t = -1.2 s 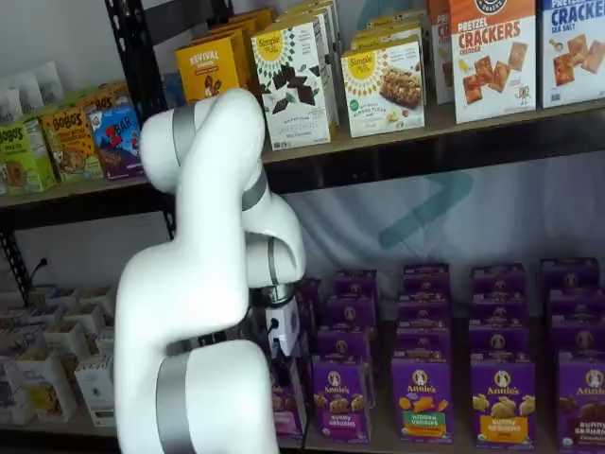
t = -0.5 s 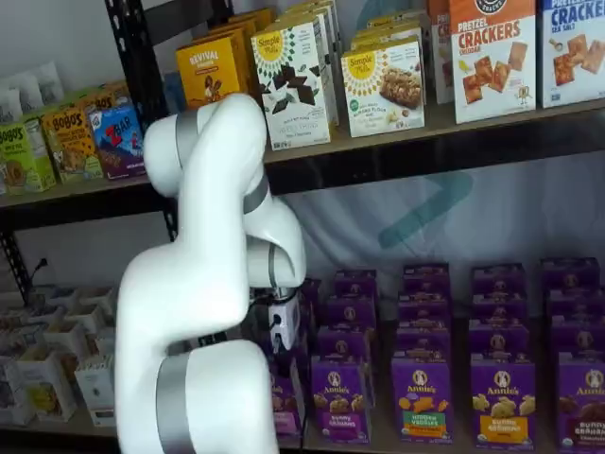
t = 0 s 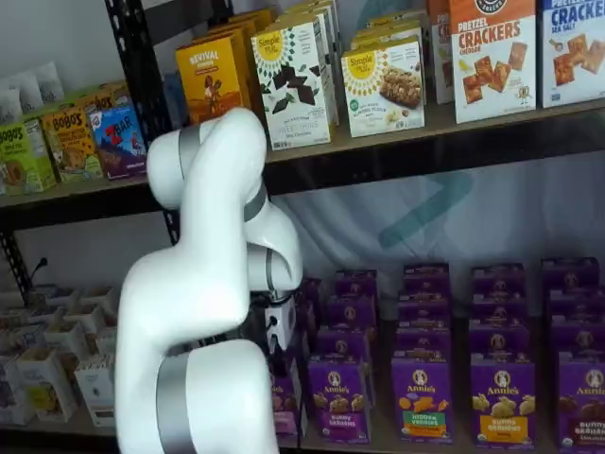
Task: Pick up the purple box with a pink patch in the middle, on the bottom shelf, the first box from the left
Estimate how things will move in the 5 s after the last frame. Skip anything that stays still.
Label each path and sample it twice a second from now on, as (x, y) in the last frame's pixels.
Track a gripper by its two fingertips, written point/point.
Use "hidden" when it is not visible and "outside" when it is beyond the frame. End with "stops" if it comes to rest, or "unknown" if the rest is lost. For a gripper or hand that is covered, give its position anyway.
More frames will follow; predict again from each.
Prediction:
gripper: (281, 372)/(291, 344) (279, 378)/(289, 351) (279, 388)/(288, 361) (278, 392)/(287, 366) (279, 391)/(286, 371) (279, 391)/(285, 371) (279, 390)/(285, 373) (280, 390)/(285, 375) (281, 389)/(285, 379) (281, 390)/(285, 380) (278, 386)/(282, 375)

